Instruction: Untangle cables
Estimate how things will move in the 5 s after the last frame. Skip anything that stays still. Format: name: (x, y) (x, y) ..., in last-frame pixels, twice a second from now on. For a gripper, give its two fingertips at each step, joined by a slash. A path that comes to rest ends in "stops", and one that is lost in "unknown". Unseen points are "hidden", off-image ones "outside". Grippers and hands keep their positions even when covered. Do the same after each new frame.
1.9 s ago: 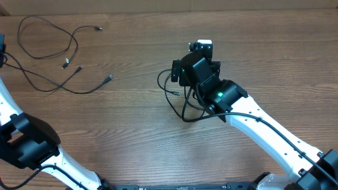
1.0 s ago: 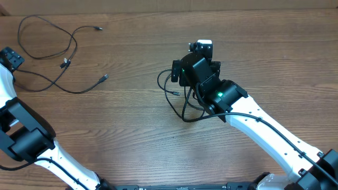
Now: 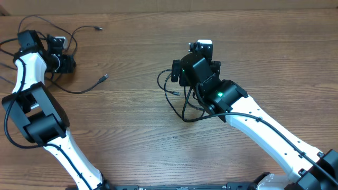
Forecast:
robot's left gripper: (63, 65)/(75, 66) (65, 74)/(65, 74) (59, 61)/(59, 61) (70, 63)/(72, 63) (48, 58)/(66, 57) (69, 69)/(74, 70) (78, 78)/(78, 78) (75, 56)/(87, 45) (142, 58)/(159, 53) (170, 52)/(188, 59) (175, 60)/(189, 67)
robot's right gripper: (177, 63)/(205, 64) (177, 63)/(205, 64) (177, 63)/(205, 64) (177, 63)/(205, 64) (177, 63)/(205, 64) (177, 63)/(205, 64) (177, 63)/(205, 64) (177, 63)/(205, 64) (175, 66)/(203, 67) (260, 62)/(284, 79) (262, 62)/(286, 80)

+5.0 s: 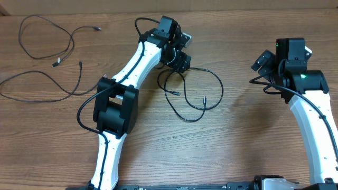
black cable with silver plugs: (189, 93) (190, 94) (190, 95) (190, 95) (190, 95) (192, 94) (184, 64) (165, 54) (124, 80) (83, 108) (59, 128)
robot's left gripper: (175, 60)/(189, 67) (180, 69)/(185, 72) (184, 57)/(185, 58) (175, 65)/(190, 74) (178, 67)/(187, 74) (184, 73)/(184, 73) (183, 42)/(183, 42) outside (83, 31)/(83, 31) (23, 85)/(23, 85) outside

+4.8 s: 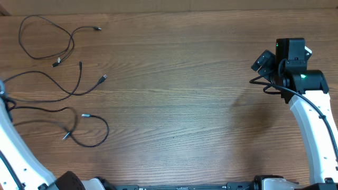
black cable with silver plugs: (61, 125) (54, 134) (51, 140) (53, 145) (53, 145) (53, 145) (53, 146) stops
robot's left gripper: outside outside (12, 148)/(14, 144) outside/(11, 120) (25, 120)/(41, 98) (48, 131)/(63, 115) (61, 116)/(61, 116) (42, 124)/(54, 111) (58, 131)/(69, 119) (61, 137)/(68, 130) (69, 128)/(69, 128)

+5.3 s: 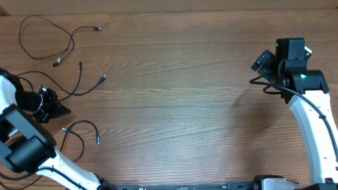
black cable with silver plugs: (55, 148) (55, 148) (55, 147) (54, 144) (52, 133) (50, 138) stops
robot's left gripper: (70, 111)/(70, 111) outside (25, 188)/(21, 164) (33, 177)/(32, 172) (26, 145)/(26, 145) (15, 168)/(17, 156) (5, 137)/(12, 109) (100, 72)/(122, 63) (89, 78)/(123, 82) (90, 85)/(123, 88) (93, 83)/(124, 85)
robot's right gripper: (262, 62)/(285, 80) (262, 62)/(285, 80) (262, 62)/(285, 80) (262, 62)/(285, 80) (262, 62)/(285, 80) (262, 62)/(285, 80) (262, 62)/(285, 80) (262, 62)/(285, 79) (241, 68)/(263, 83) (259, 115)/(288, 124) (262, 139)/(292, 149)

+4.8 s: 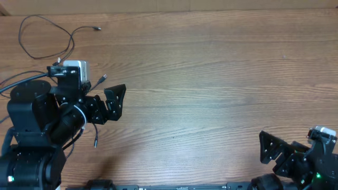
robot's left gripper: (92, 84)/(124, 86) (94, 82)/(125, 83) (99, 78)/(128, 77) (108, 78)/(133, 74) (116, 88)/(139, 82) (121, 97)/(142, 90) (121, 92)/(141, 86) (121, 92)/(141, 86) (118, 86)/(139, 81) (89, 84)/(121, 88) (92, 101)/(122, 105)
robot's right gripper: (263, 134)/(292, 143) (262, 139)/(292, 149) (263, 123)/(293, 129) (250, 113)/(279, 112) (239, 108)/(267, 104) (236, 109)/(265, 102) (242, 107)/(270, 104) stops

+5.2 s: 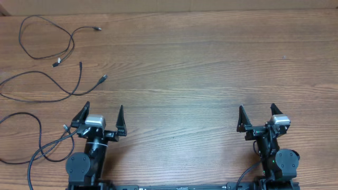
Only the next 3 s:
robot's left gripper: (90, 102)/(121, 106) (86, 105)/(117, 106) (84, 112)/(114, 110) stops

